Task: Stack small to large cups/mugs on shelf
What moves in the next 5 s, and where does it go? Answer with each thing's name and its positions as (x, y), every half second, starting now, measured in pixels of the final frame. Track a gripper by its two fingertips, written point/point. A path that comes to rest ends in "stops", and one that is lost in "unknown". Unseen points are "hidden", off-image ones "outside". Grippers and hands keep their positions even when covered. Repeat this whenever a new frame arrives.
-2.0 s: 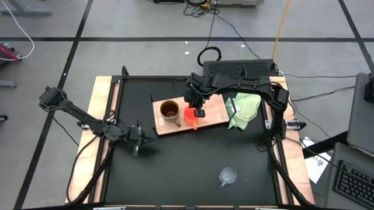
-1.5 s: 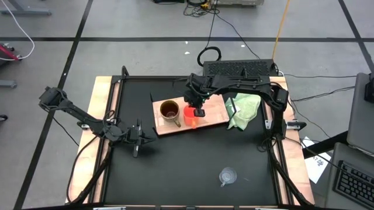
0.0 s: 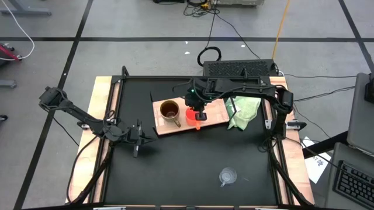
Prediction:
right gripper: (192, 111)/(191, 106) (194, 109)/(194, 102) (197, 110)/(196, 103) (196, 116)/(195, 111) (195, 116)/(194, 112) (195, 114)/(194, 111) (195, 116)/(194, 113) stops

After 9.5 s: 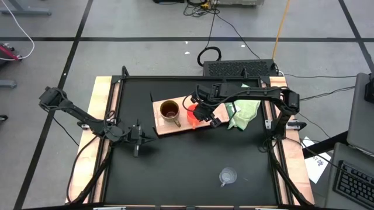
right gripper: (193, 114)/(193, 111) (202, 119)/(202, 117) (206, 124)/(205, 123) (191, 129)/(190, 128) (179, 129)/(179, 127) (178, 122)/(178, 120) (180, 122)/(180, 120) (181, 123)/(182, 121) (180, 124)/(181, 122) (179, 124)/(179, 123) (178, 126)/(178, 124)

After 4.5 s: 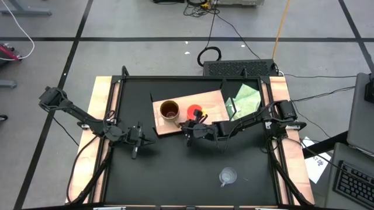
right gripper: (179, 124)/(179, 122) (178, 126)/(178, 124) (177, 128)/(177, 126) (176, 129)/(176, 128) (175, 130)/(175, 128) (184, 132)/(184, 130) (197, 134)/(197, 132) (210, 141)/(210, 139) (223, 151)/(222, 147) (225, 167)/(223, 155) (227, 177)/(223, 162)

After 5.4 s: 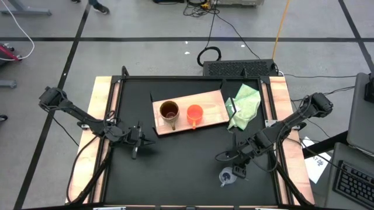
small clear cup: (228, 176) (228, 176) (229, 176) (229, 176) (228, 173) (227, 171) (224, 158) (220, 144) (217, 130) (216, 123) (215, 115)
right gripper: (226, 178)/(223, 164) (227, 178)/(223, 166) (227, 176)/(224, 168) (227, 173)/(225, 169) (226, 169)/(225, 166) (226, 166)/(224, 163) (222, 154)/(221, 151) (218, 139)/(218, 136) (215, 126)/(214, 123) (214, 118)/(213, 115) (213, 111)/(212, 108)

